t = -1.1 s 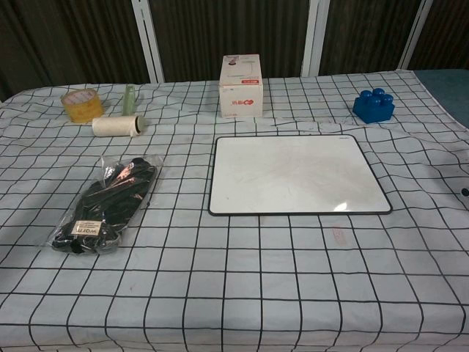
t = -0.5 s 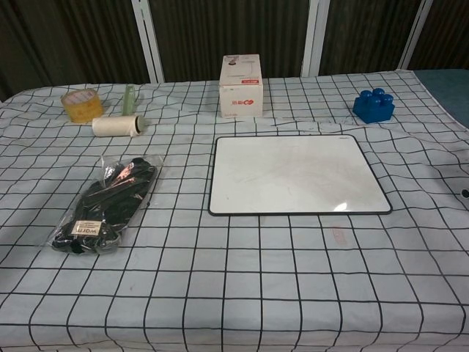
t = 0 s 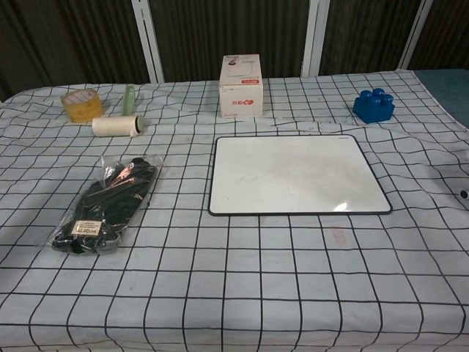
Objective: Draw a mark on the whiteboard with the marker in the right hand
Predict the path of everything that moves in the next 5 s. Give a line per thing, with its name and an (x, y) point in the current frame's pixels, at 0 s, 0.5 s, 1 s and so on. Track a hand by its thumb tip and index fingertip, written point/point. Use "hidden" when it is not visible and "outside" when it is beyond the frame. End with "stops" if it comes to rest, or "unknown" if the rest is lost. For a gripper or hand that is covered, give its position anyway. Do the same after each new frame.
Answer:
green and white marker: (465, 194) (465, 195) (464, 195) (463, 195) (458, 186) (435, 135) (342, 109) (298, 136) (300, 142) (307, 153) (312, 169)
right robot hand: outside outside outside outside outside (431, 136)/(432, 128) (340, 100)/(344, 94) (294, 127)/(298, 120) (295, 133)/(300, 126) (300, 145)/(303, 138) (304, 162)/(306, 155)

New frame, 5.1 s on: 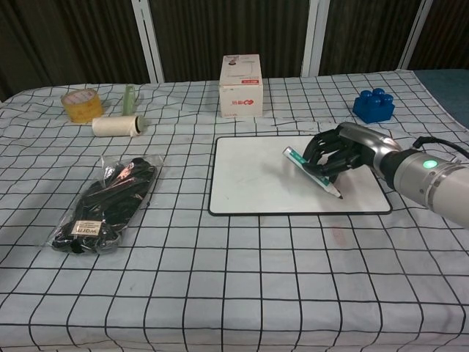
green and white marker: (313, 172) (319, 151) (311, 154) (307, 158) (307, 159) (311, 160) (324, 156) (346, 137) (406, 140) (456, 167) (456, 180)
right robot hand: (304, 166)/(306, 158) (311, 143)/(314, 136) (302, 147)/(305, 139) (299, 151)/(302, 144) (299, 153)/(302, 145) (302, 154)/(305, 146) (315, 151)/(318, 144) (337, 133)/(340, 125) (405, 140)/(406, 130) (457, 160)/(452, 148) (448, 153)/(437, 142)

